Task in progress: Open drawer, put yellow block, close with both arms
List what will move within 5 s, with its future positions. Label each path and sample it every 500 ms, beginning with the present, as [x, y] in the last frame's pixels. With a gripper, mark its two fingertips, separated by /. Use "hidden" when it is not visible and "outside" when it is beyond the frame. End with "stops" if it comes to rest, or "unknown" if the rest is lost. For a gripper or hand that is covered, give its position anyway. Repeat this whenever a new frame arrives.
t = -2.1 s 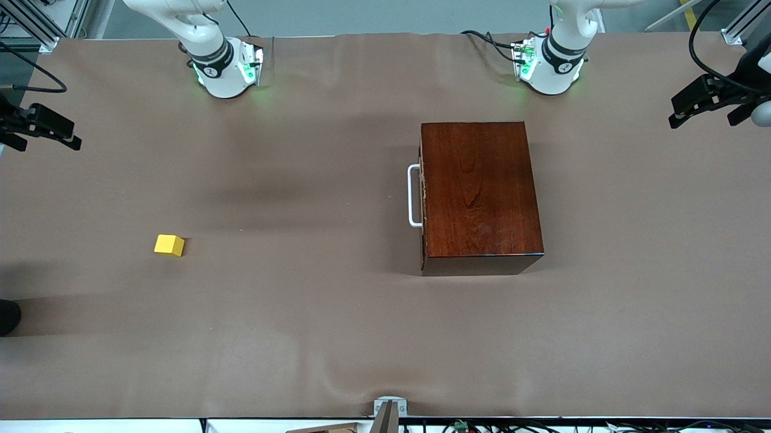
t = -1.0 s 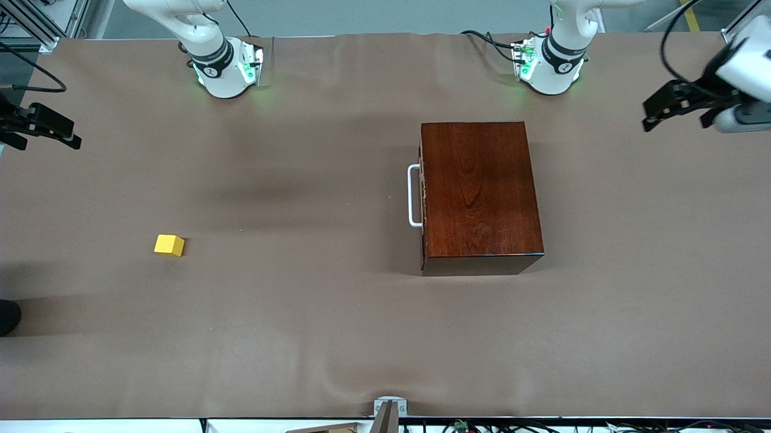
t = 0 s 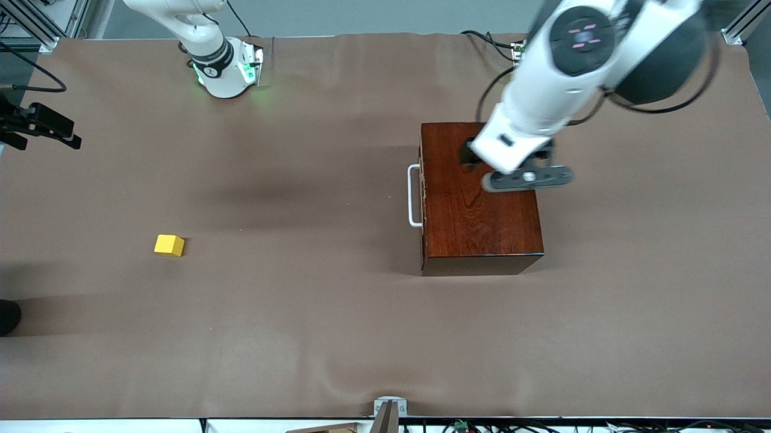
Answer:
wooden drawer with white handle: [472, 197] [472, 197] [472, 197] [472, 197] [472, 197] [472, 197] [470, 197] [461, 197] [451, 197] [445, 197] [439, 197]
robot's left gripper: [471, 167]/[516, 163] [406, 190]/[446, 183] [376, 200]/[412, 191] [378, 205]/[412, 198] [380, 206]/[413, 201] [383, 205]/[415, 201] [378, 201]/[409, 198] [366, 203]/[398, 199] [356, 206]/[389, 201] [349, 204]/[382, 200] [343, 203]/[376, 200]

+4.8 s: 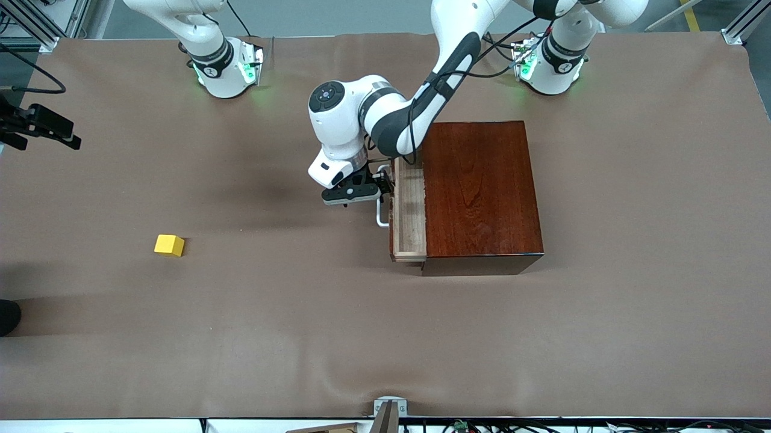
robot's left gripper: [347, 204]/[380, 200] [338, 203]/[371, 200] [333, 203]/[366, 199] [333, 196]/[367, 192] [363, 186]/[403, 177] [459, 173]/[507, 159] [540, 167]/[591, 152] [619, 159]/[674, 147] [678, 146]/[736, 140] [672, 152]/[731, 151] [660, 151]/[717, 152]
robot's right gripper: [27, 145]/[77, 145] [27, 147]/[77, 146] [31, 147]/[82, 146] [41, 149]/[89, 148] [61, 177]/[105, 177] [68, 197]/[110, 198] [95, 216]/[132, 218] [118, 228]/[153, 230] [131, 236]/[164, 238] [144, 238]/[174, 241] [155, 242]/[177, 244]

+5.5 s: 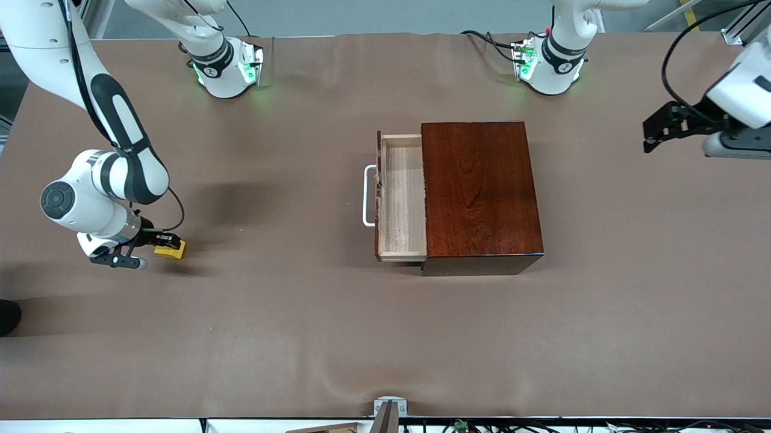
yellow block: [170, 248] [173, 245] [190, 240] [223, 231] [256, 222] [286, 208] [319, 191] [350, 177] [373, 173] [382, 174] [390, 176]
robot's left gripper: [648, 149]/[705, 152] [650, 147]/[705, 149] [654, 140]/[710, 142] [657, 140]/[714, 141] [665, 137]/[722, 138] stops
robot's right gripper: [158, 244]/[175, 246] [161, 239]/[178, 244] [180, 232]/[197, 241] [221, 222]/[236, 234] [249, 213]/[262, 229] [281, 199]/[291, 217] [317, 181]/[325, 200] [349, 163]/[355, 182] [379, 163]/[384, 182] [388, 164]/[393, 183] [393, 165]/[398, 184]

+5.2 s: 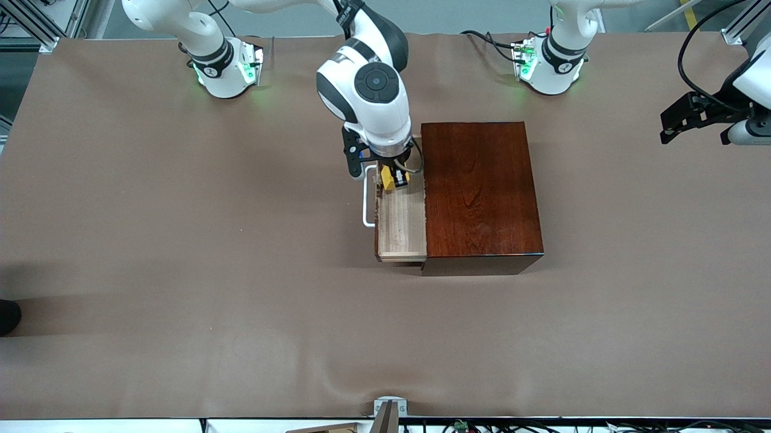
yellow block: [394, 177] [396, 180] [398, 183] [398, 188] stops
robot's left gripper: [665, 140]/[721, 140] [659, 141]/[715, 142] [629, 144]/[683, 147] [625, 143]/[679, 147] [625, 144]/[679, 147] [625, 144]/[679, 147] [625, 144]/[679, 146] [589, 146]/[641, 144] [519, 160]/[567, 154] [449, 175]/[491, 164] [373, 194]/[407, 175]
robot's right gripper: [397, 165]/[401, 184] [403, 169]/[407, 188] [404, 172]/[408, 191] [410, 178]/[413, 197] [407, 182]/[409, 200] [402, 172]/[407, 204] [388, 173]/[392, 208] [368, 172]/[373, 209] [312, 175]/[325, 214] [231, 170]/[260, 203] [158, 163]/[196, 184]

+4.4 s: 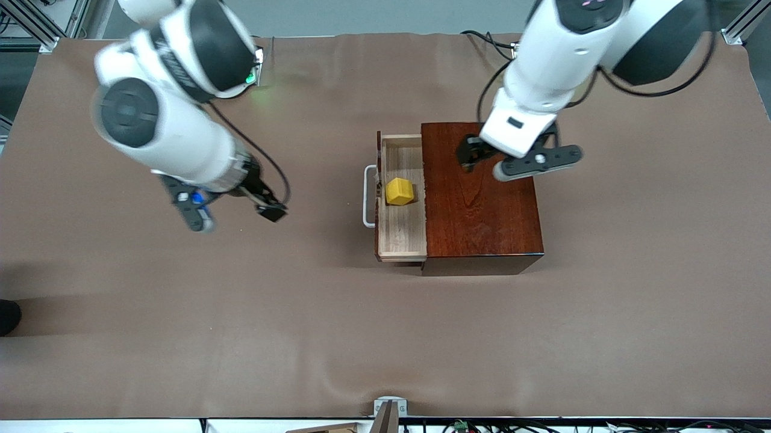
wooden drawer with white handle: [428, 197] [428, 197] [428, 197] [428, 197] [428, 197] [433, 197] [445, 197] [458, 197] [469, 197] stops
yellow block: [399, 191] [399, 191] [399, 191] [399, 191] [399, 191] [404, 192] [415, 191] [427, 190] hidden hidden hidden
robot's left gripper: [466, 169]/[510, 160] [390, 190]/[426, 173] [343, 205]/[373, 184] [324, 214]/[346, 191] [334, 220]/[352, 196] [346, 225]/[363, 200] [355, 227]/[371, 201] [373, 227]/[388, 199] [389, 225]/[402, 195] [393, 224]/[406, 195] [386, 214]/[409, 186]
robot's right gripper: [254, 173]/[278, 208] [180, 167]/[216, 192] [103, 155]/[148, 167] [53, 144]/[103, 146] [50, 143]/[100, 141] [46, 148]/[97, 145] [43, 149]/[94, 146] [31, 149]/[83, 147] stops

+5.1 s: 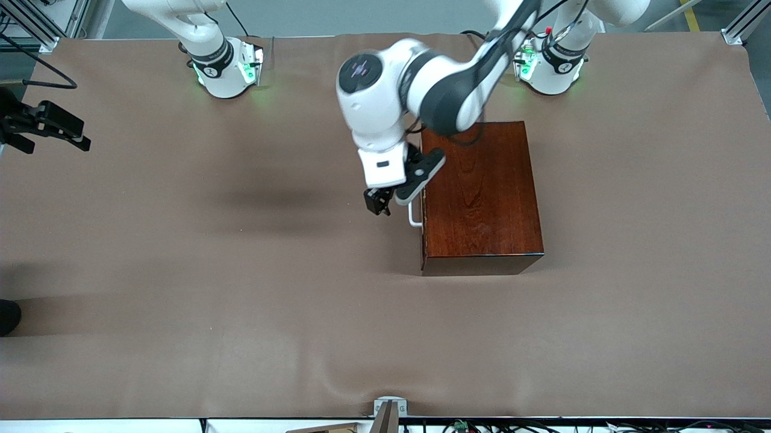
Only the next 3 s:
robot's left gripper: [387, 213]/[412, 184] [442, 212]/[479, 187] [522, 203]/[568, 183] [591, 189]/[643, 175] [615, 160]/[667, 153] [633, 142]/[686, 139] [649, 141]/[703, 138]

